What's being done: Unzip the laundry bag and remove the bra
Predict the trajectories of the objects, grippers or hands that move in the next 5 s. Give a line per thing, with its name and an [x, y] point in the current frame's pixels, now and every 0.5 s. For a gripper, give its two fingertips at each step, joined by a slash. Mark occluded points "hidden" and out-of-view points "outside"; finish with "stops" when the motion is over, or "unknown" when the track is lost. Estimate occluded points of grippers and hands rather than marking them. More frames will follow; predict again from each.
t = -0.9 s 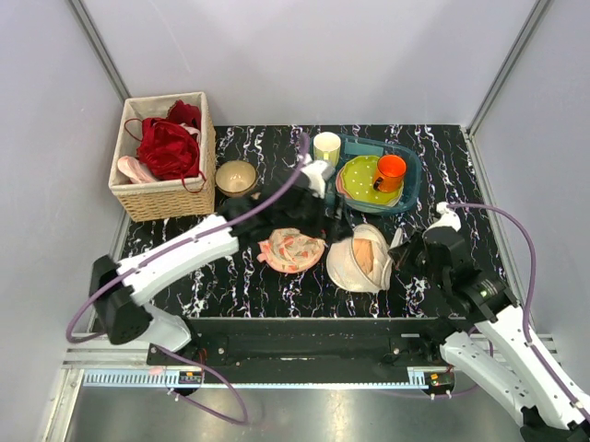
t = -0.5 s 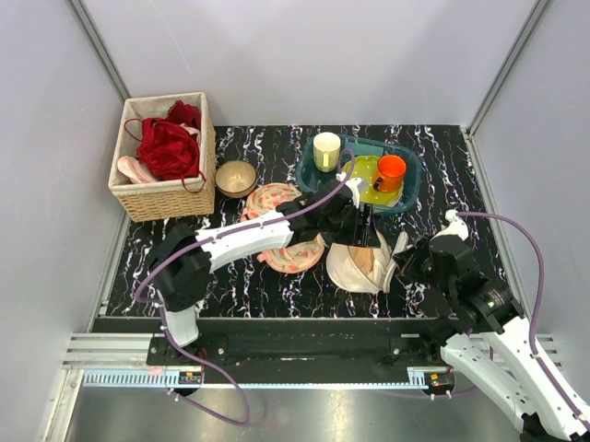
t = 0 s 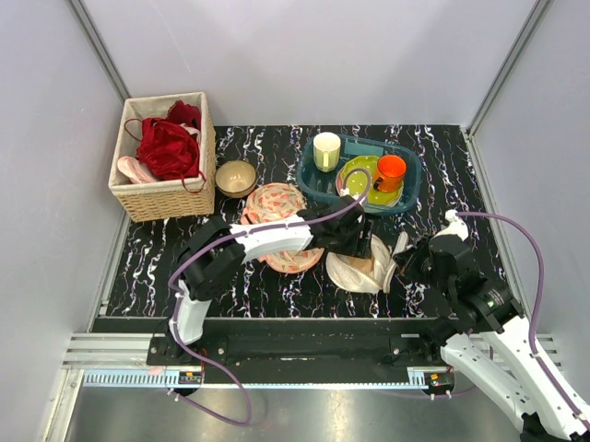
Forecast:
white mesh laundry bag: [362, 262] [366, 262] [362, 261] [352, 253] [337, 239] [341, 239] [349, 233] [424, 233] [446, 232] [432, 237] [433, 238]
peach bra: [362, 260] [368, 258] [368, 255] [366, 237] [344, 182] [249, 131] [174, 132] [162, 144] [166, 154] stops
robot's left gripper: [350, 253]/[370, 256] [364, 256]/[365, 256] [373, 240]/[373, 240] [370, 217]/[370, 217] [365, 154]/[365, 154] [270, 85]/[270, 85] [155, 100]/[155, 100] [147, 116]/[147, 116] [154, 166]/[164, 157] [144, 125]/[168, 110] [176, 148]/[192, 141]
robot's right gripper: [396, 258]/[396, 258] [395, 258]/[395, 258] [392, 261]/[392, 261] [392, 262]/[392, 262] [390, 261]/[390, 261] [393, 260]/[393, 260] [409, 242]/[409, 242] [453, 204]/[453, 204] [471, 207]/[471, 207] [467, 213]/[467, 213] [464, 216]/[464, 216]

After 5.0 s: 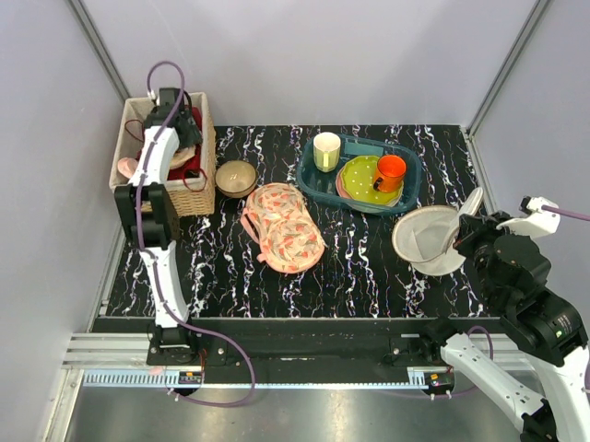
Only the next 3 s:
white mesh laundry bag: [433, 238] [433, 240] [430, 238] [466, 250] [473, 257] [476, 262] [476, 262]
robot's left gripper: [177, 150]/[193, 143] [162, 144]/[178, 135] [148, 130]/[173, 116] [171, 171]/[199, 159] [198, 202]/[225, 195] [202, 228]/[229, 222] unknown
robot's right gripper: [464, 216]/[464, 216] [460, 219]/[460, 219] [460, 219]/[460, 219] [480, 206]/[518, 228] [410, 217]/[447, 229] [395, 226]/[430, 237] unknown

